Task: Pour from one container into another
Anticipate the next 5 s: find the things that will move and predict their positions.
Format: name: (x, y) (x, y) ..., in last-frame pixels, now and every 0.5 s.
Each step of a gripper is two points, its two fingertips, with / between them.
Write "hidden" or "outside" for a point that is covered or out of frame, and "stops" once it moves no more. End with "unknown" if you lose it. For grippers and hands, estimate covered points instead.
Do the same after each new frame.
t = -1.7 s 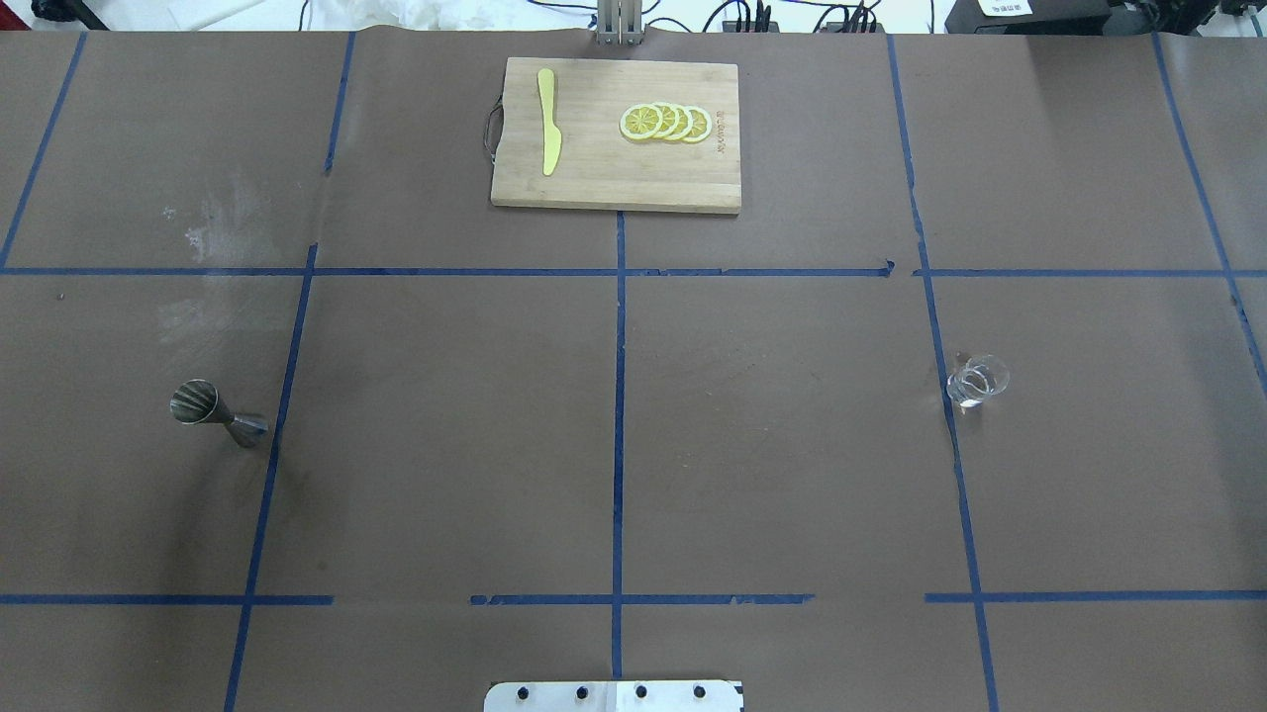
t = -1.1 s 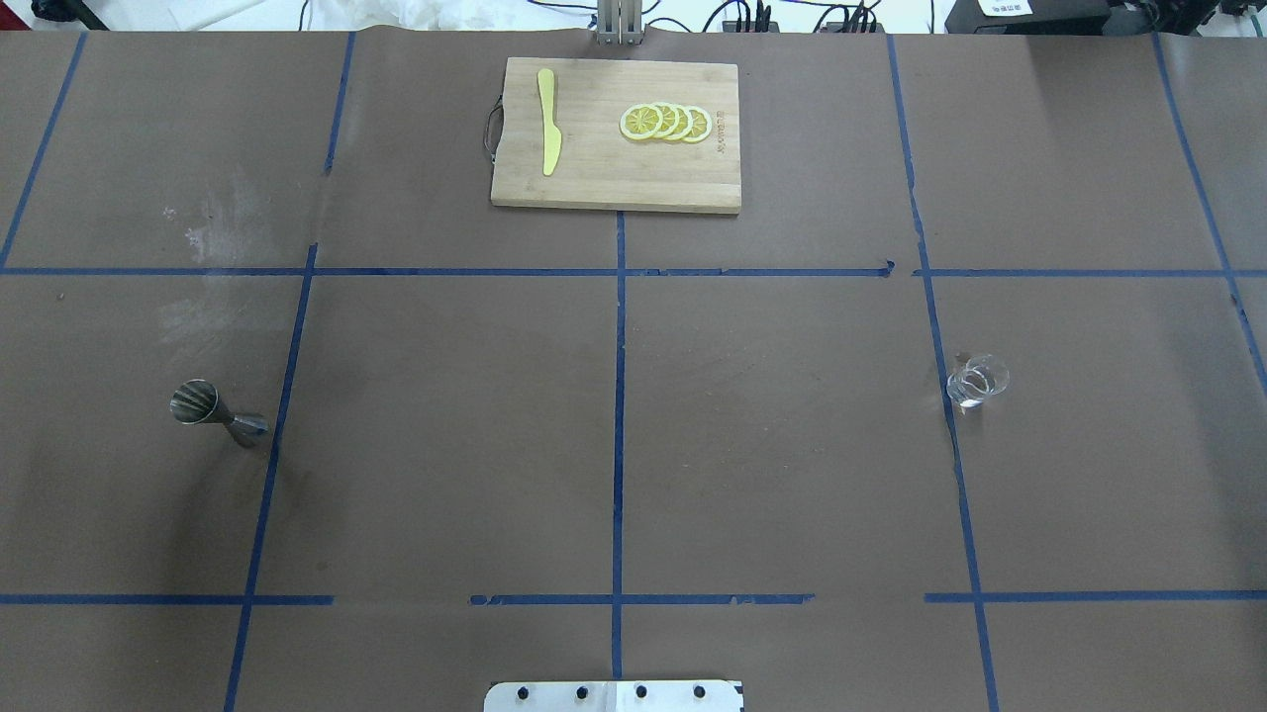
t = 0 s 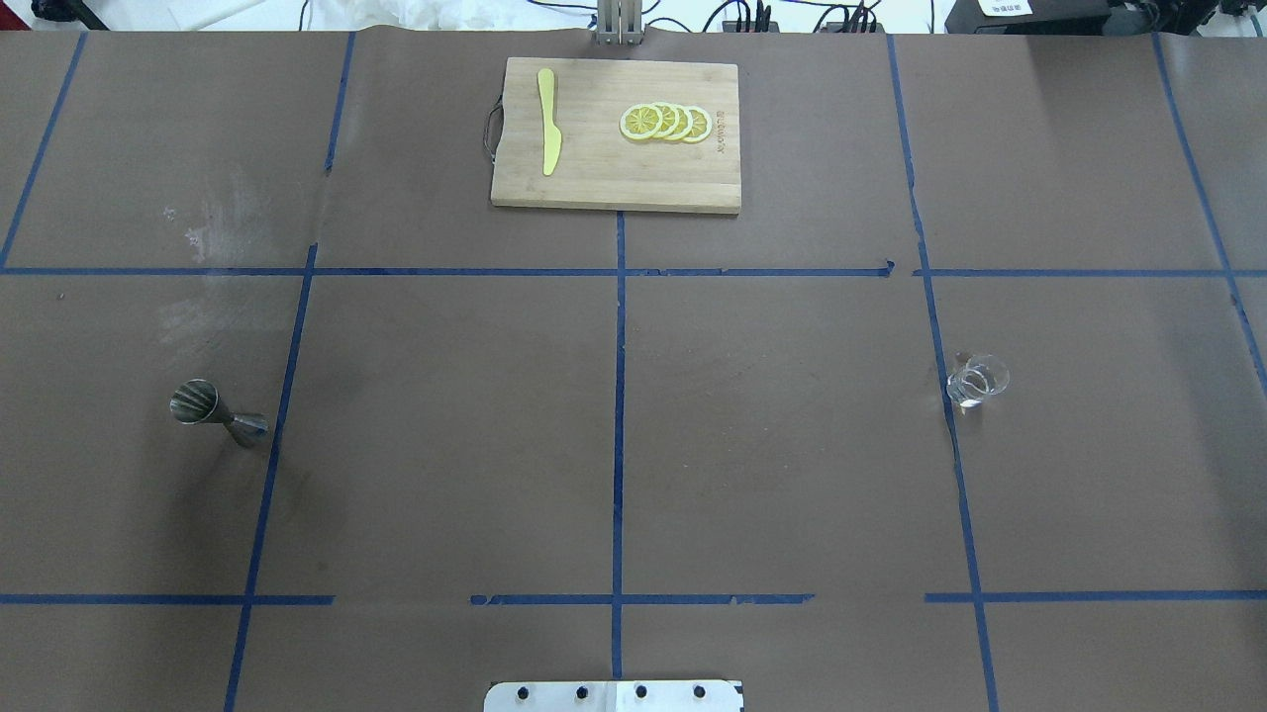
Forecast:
robot's left gripper: outside outside outside outside outside outside outside (10, 302)/(99, 309) (92, 354)/(175, 367) (143, 384)/(224, 396) (150, 399)/(231, 412)

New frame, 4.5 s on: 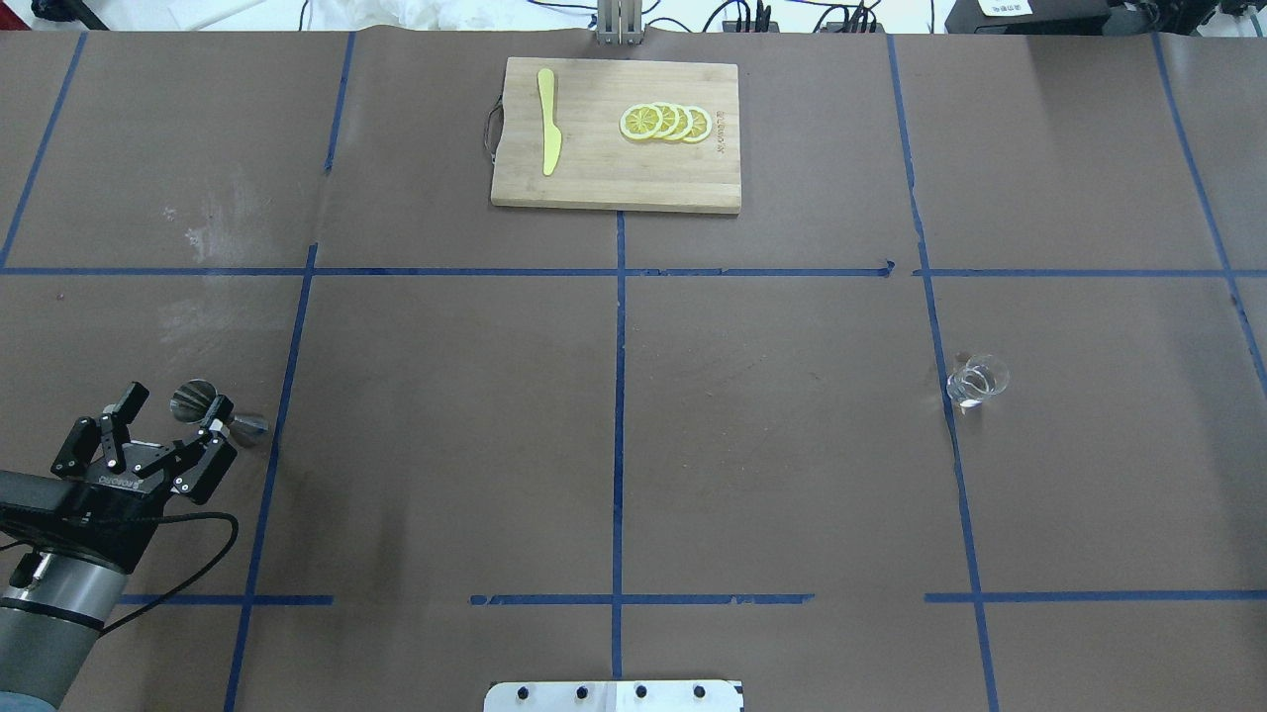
robot's left gripper: (143, 384)/(224, 396) (150, 399)/(231, 412) (176, 404)/(255, 417) (178, 407)/(256, 420) (184, 409)/(263, 425) (187, 408)/(265, 424) (184, 401)/(261, 416) (190, 402)/(264, 418) (200, 404)/(265, 417) (210, 402)/(264, 413) (211, 401)/(263, 412)

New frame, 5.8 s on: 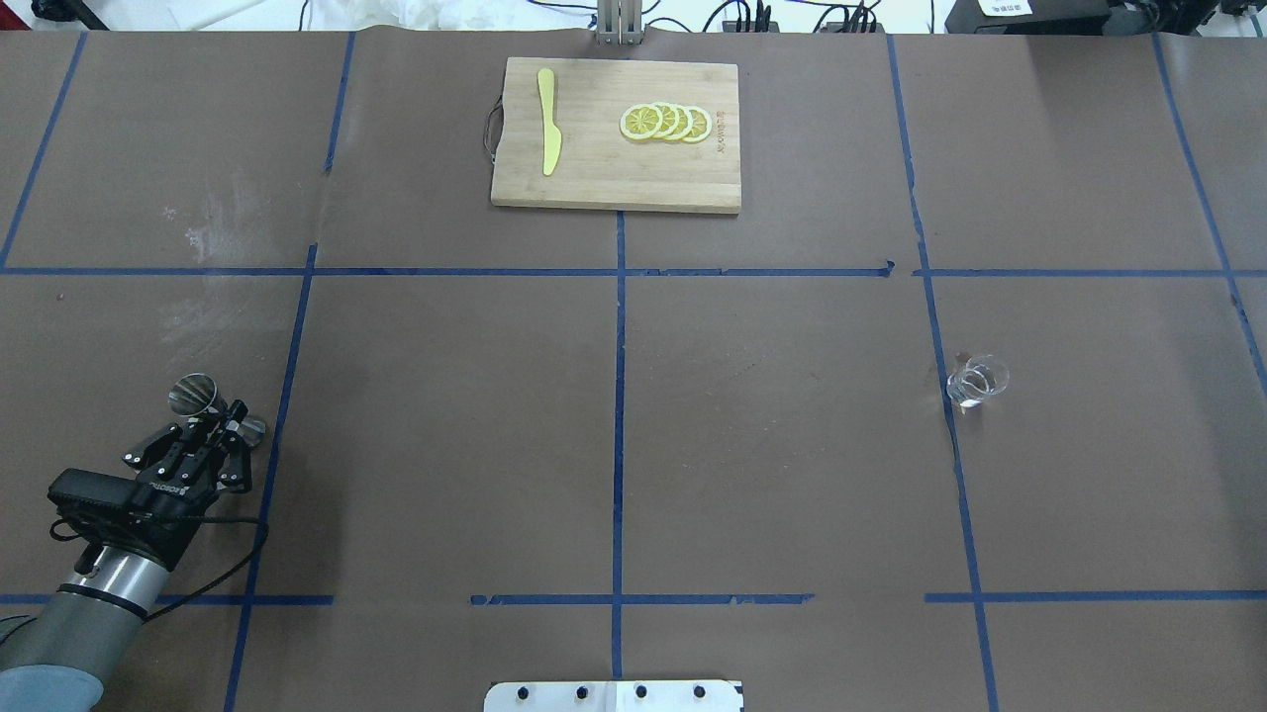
steel double-cone jigger: (218, 409) (220, 406) (227, 398) (260, 352) (376, 323) (510, 308) (590, 299) (660, 296) (665, 303) stops
robot's left gripper: (226, 402)/(243, 405) (228, 398)/(244, 401) (238, 387)/(255, 393) (279, 348)/(292, 360) (393, 316)/(401, 333) (529, 313)/(531, 331) (610, 302)/(612, 320) (667, 304)/(670, 323) (674, 312)/(677, 331) stops
robot's right gripper: outside outside outside outside outside outside outside outside outside outside (1148, 283)/(1237, 301)

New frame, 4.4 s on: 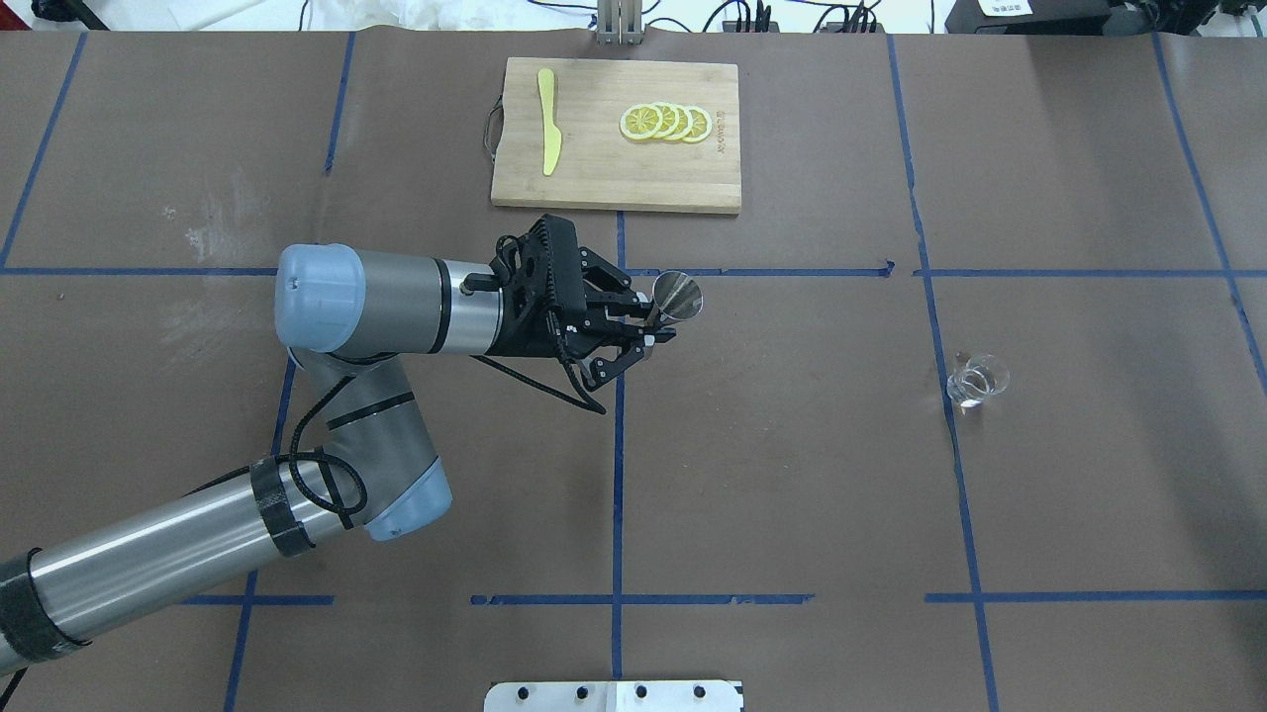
steel double-cone jigger: (667, 309) (667, 309) (663, 309) (660, 309) (658, 309) (655, 309) (653, 309) (647, 312) stops
robot's left gripper: (674, 316)/(677, 335) (670, 317)/(674, 335) (669, 317)/(672, 335) (665, 317)/(669, 335) (664, 317)/(667, 335) (661, 318)/(665, 336) (658, 319)/(661, 337) stops
robot's right gripper: outside (1182, 271)/outside (1075, 313)/(1167, 331) (1029, 345)/(1118, 357) (1008, 364)/(1092, 370) (991, 384)/(1075, 387) (982, 383)/(1064, 386) (979, 389)/(1060, 392) (954, 394)/(1030, 396) (953, 396)/(1028, 398) (938, 396)/(1012, 398)

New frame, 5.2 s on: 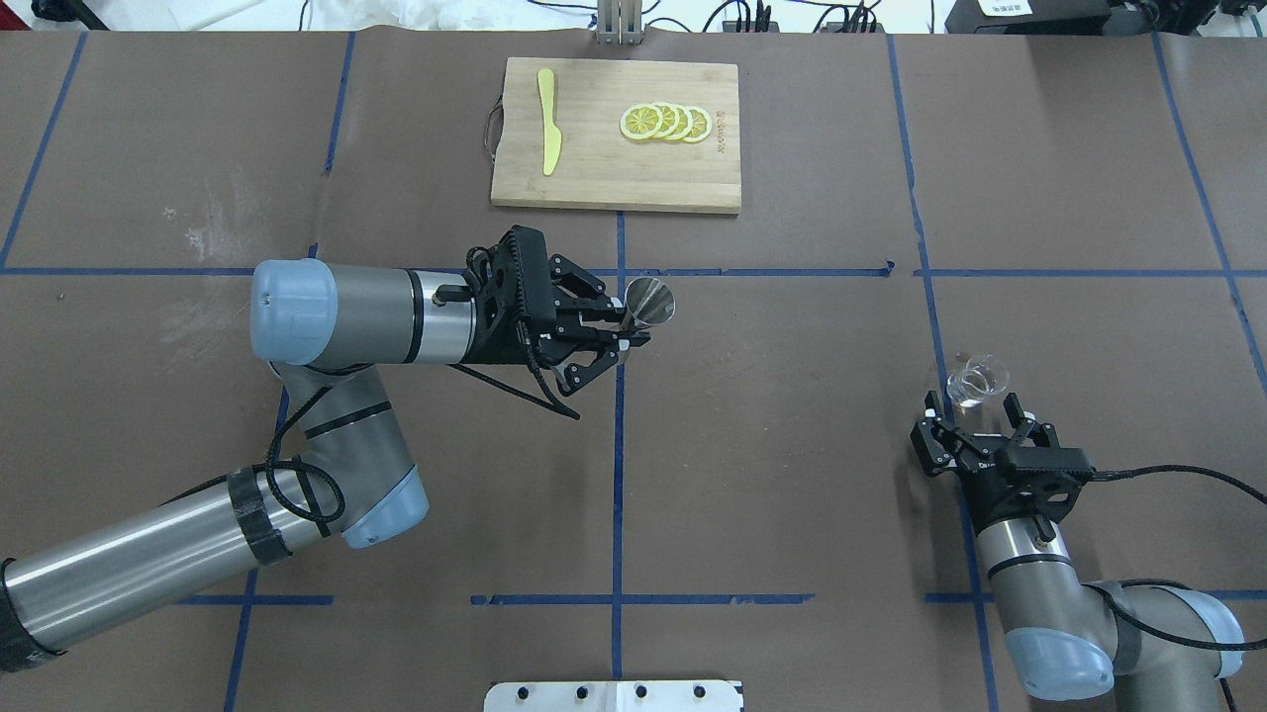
small clear glass cup: (976, 382) (976, 382) (980, 383) (984, 383) (983, 381) (982, 380) (973, 364) (951, 344) (890, 313) (830, 282) (796, 262)
robot's right gripper: (942, 393)/(1017, 395) (957, 377)/(1032, 381) (959, 375)/(1029, 379) (962, 373)/(1017, 376) (967, 371)/(1007, 373) (963, 365)/(1003, 367) (963, 348)/(1005, 347) (918, 339)/(960, 335) (840, 320)/(884, 311) (800, 285)/(847, 273) (744, 252)/(795, 237)

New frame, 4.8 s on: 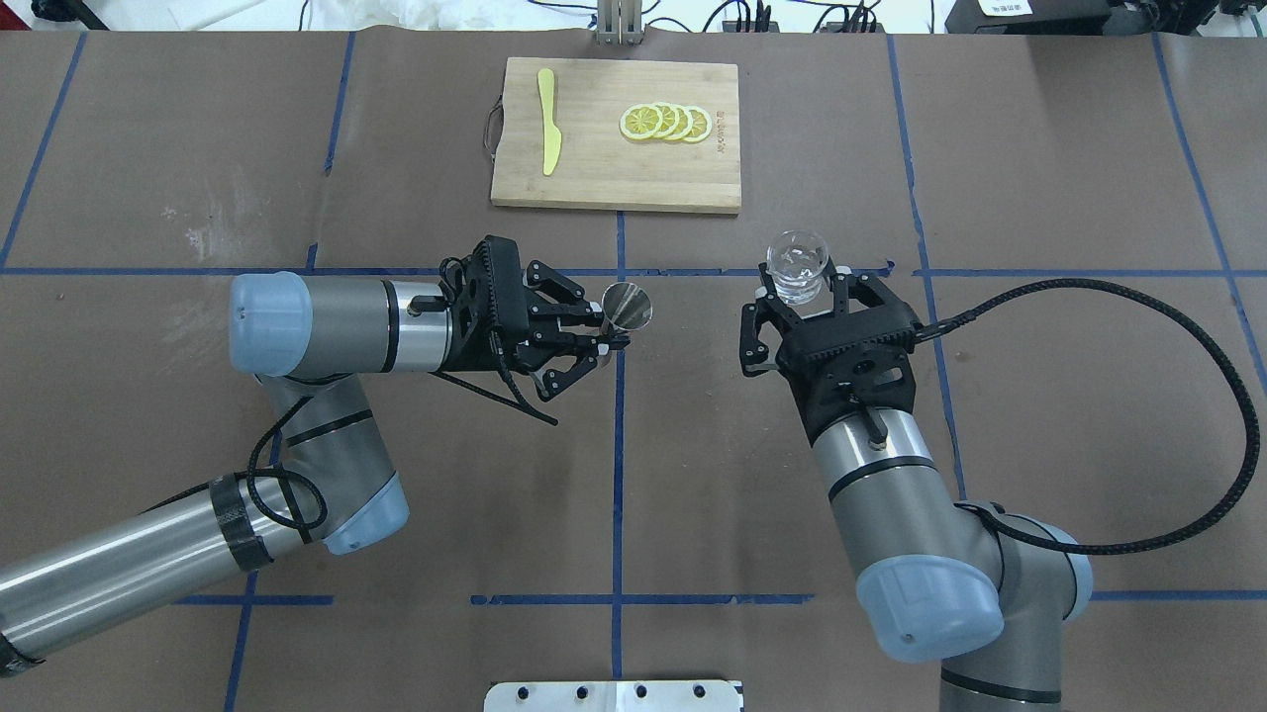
steel double-cone jigger: (622, 316) (636, 318) (649, 318) (659, 321) (666, 330) stops
small clear glass cup: (796, 265) (796, 258) (797, 251) (801, 245) (793, 240) (774, 235) (758, 245) (739, 264) (732, 280) stops
robot's left gripper: (628, 324)/(632, 342) (636, 325)/(639, 343) (656, 325)/(661, 343) (666, 329)/(671, 347) (671, 336)/(676, 354) stops
robot's right gripper: (769, 265)/(820, 250) (744, 248)/(795, 231) (784, 254)/(833, 236) (784, 245)/(834, 223) (781, 243)/(830, 219) (755, 234)/(803, 207) (739, 253)/(785, 225) (727, 278)/(771, 250) (725, 286)/(768, 257) stops

